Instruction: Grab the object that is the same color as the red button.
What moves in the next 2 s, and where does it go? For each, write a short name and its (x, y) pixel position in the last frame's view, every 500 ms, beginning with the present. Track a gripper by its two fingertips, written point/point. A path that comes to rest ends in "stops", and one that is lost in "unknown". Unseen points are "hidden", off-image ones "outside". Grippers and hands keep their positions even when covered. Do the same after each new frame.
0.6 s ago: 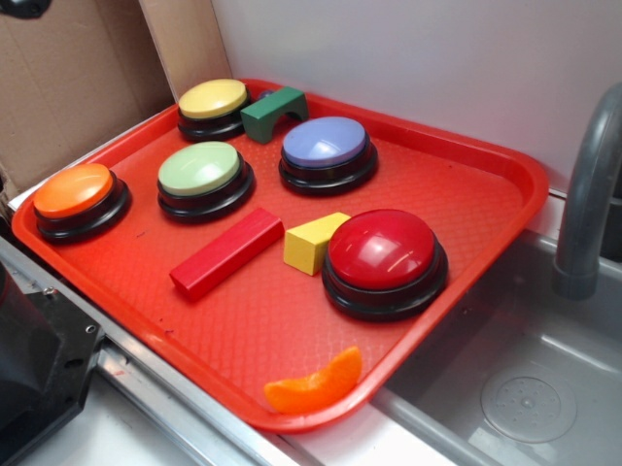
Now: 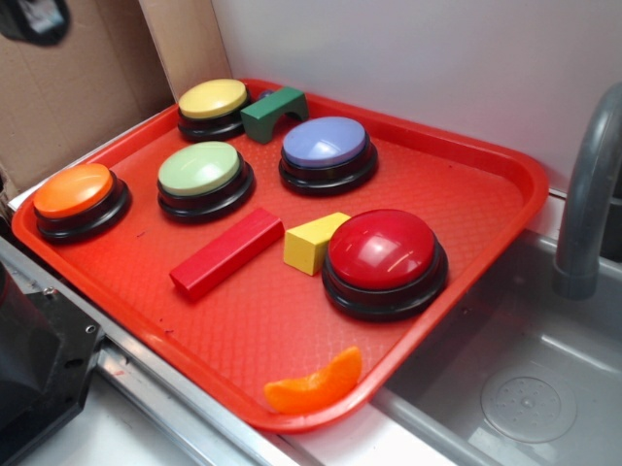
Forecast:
robot gripper: (0, 19)/(47, 43) (81, 150)/(164, 175) (133, 219)/(207, 245) (156, 244)/(220, 268) (179, 270)/(233, 290)

